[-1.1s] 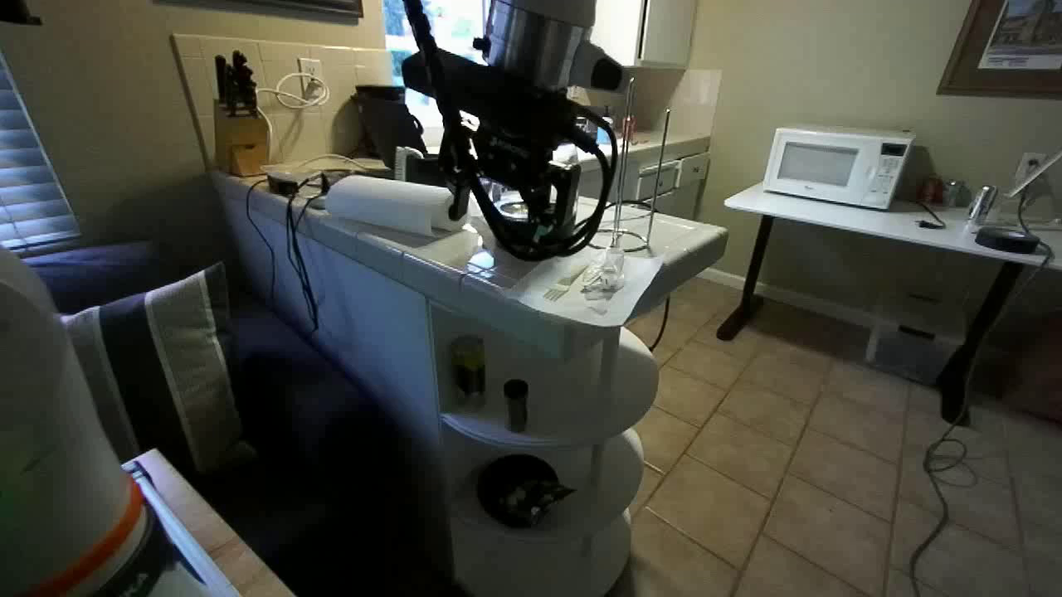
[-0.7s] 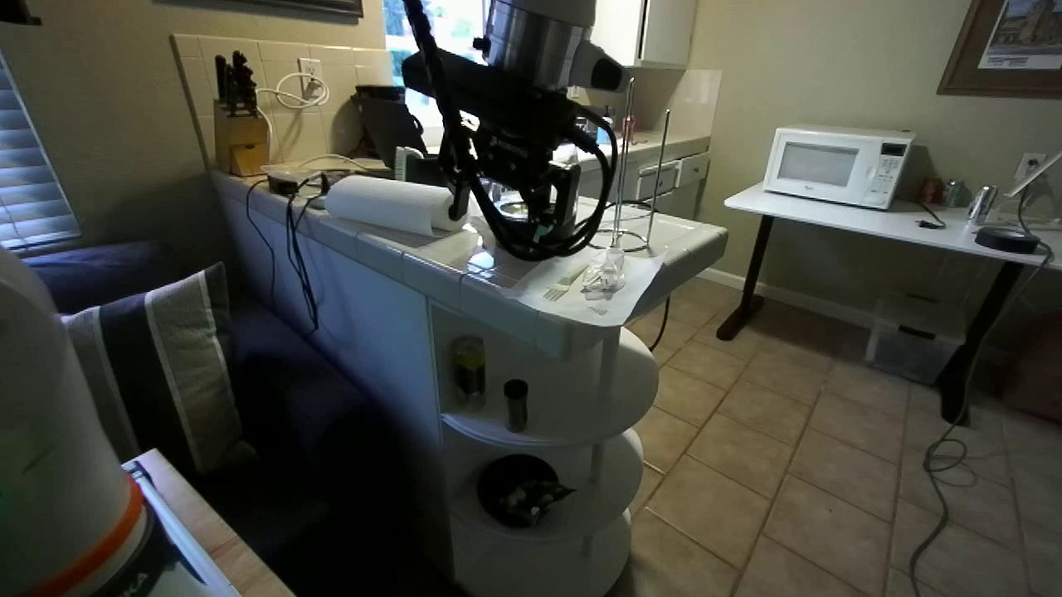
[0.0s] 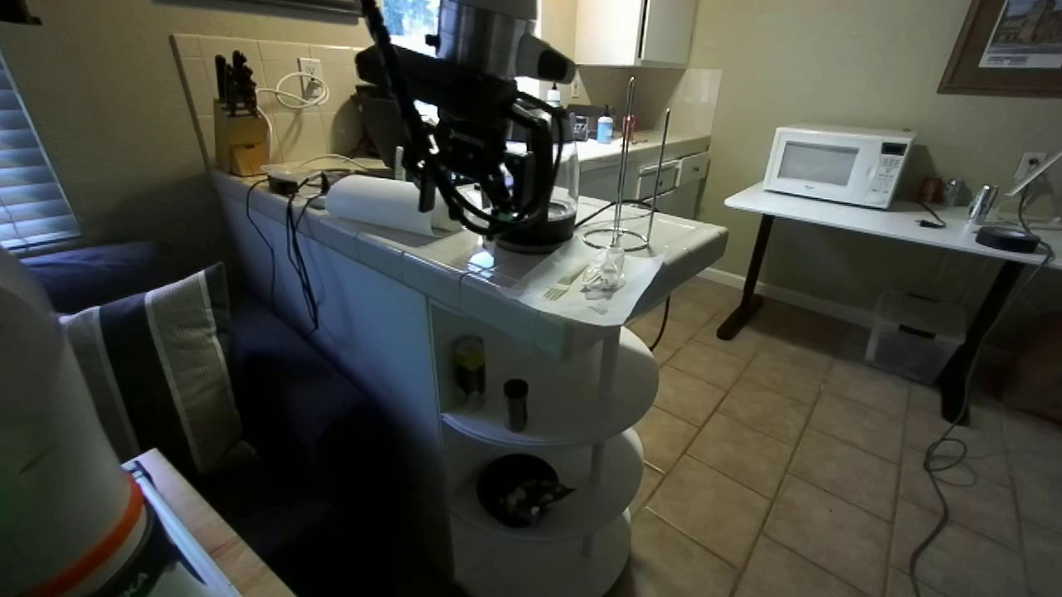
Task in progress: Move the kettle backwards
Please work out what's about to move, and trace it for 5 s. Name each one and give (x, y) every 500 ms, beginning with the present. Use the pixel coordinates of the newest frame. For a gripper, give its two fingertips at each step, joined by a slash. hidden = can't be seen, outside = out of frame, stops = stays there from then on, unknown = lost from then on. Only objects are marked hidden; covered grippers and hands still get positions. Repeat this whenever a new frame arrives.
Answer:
gripper: (493, 239)/(430, 213) (440, 230)/(387, 219) (460, 234)/(417, 224) (497, 247)/(459, 234) (498, 245)/(460, 232) (502, 241)/(464, 228) (512, 247)/(476, 235) (524, 250)/(489, 239) (526, 252)/(490, 241) (528, 252)/(492, 241) (530, 247)/(497, 234)

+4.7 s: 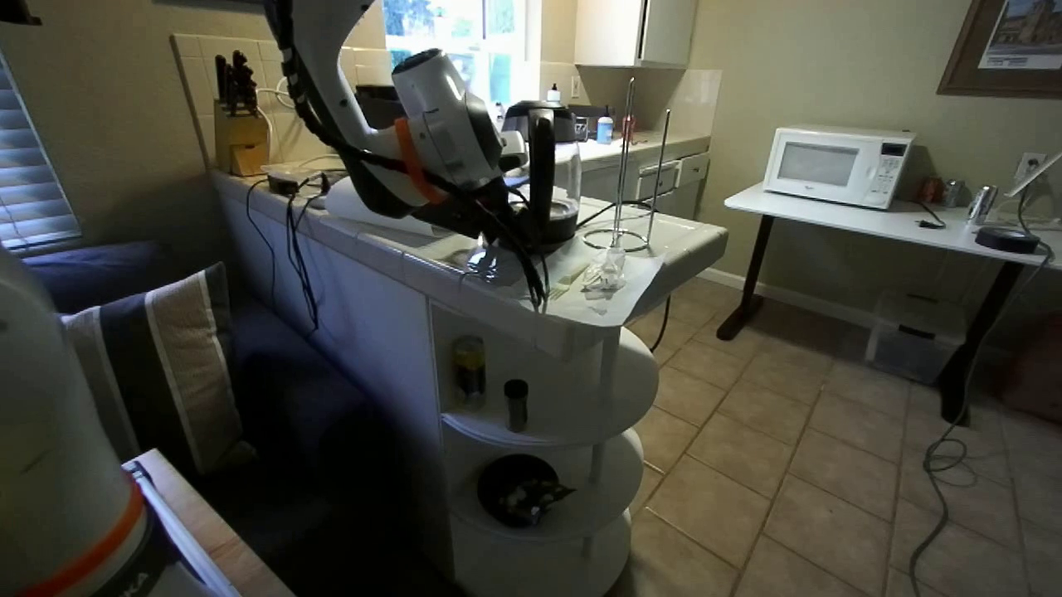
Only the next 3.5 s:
gripper: (528, 251)/(493, 240) (531, 244)/(499, 232) (538, 230)/(507, 218) (539, 224)/(511, 212) (538, 229)/(511, 216) (533, 231)/(506, 219) (522, 222)/(494, 209) (480, 219)/(447, 208)

